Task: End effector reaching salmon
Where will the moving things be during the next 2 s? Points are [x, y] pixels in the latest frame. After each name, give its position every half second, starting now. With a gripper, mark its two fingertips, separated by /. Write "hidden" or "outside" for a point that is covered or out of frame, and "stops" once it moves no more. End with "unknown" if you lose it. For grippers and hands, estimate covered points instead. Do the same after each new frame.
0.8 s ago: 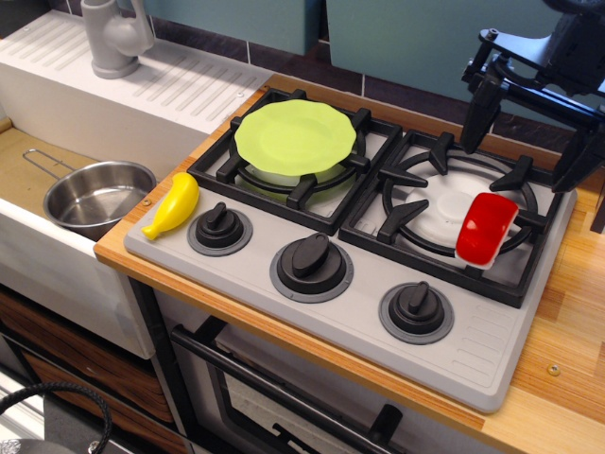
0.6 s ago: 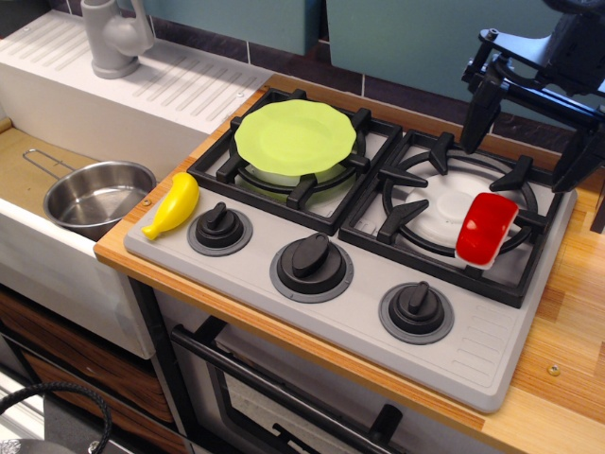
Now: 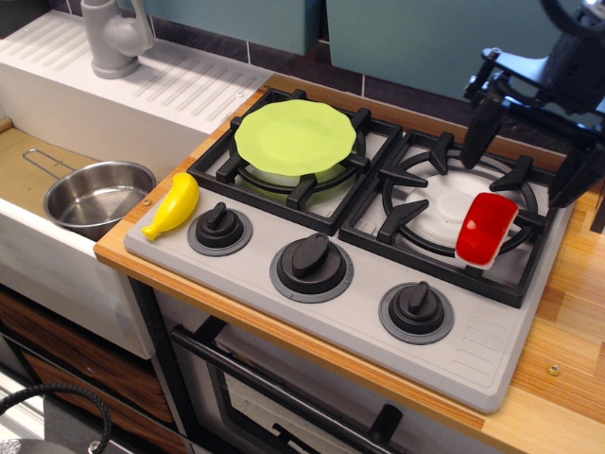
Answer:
black robot gripper: [467, 167]/[553, 207] [477, 181]/[561, 220] [461, 193]/[541, 232] [444, 204]/[522, 244] [428, 216]/[503, 255]

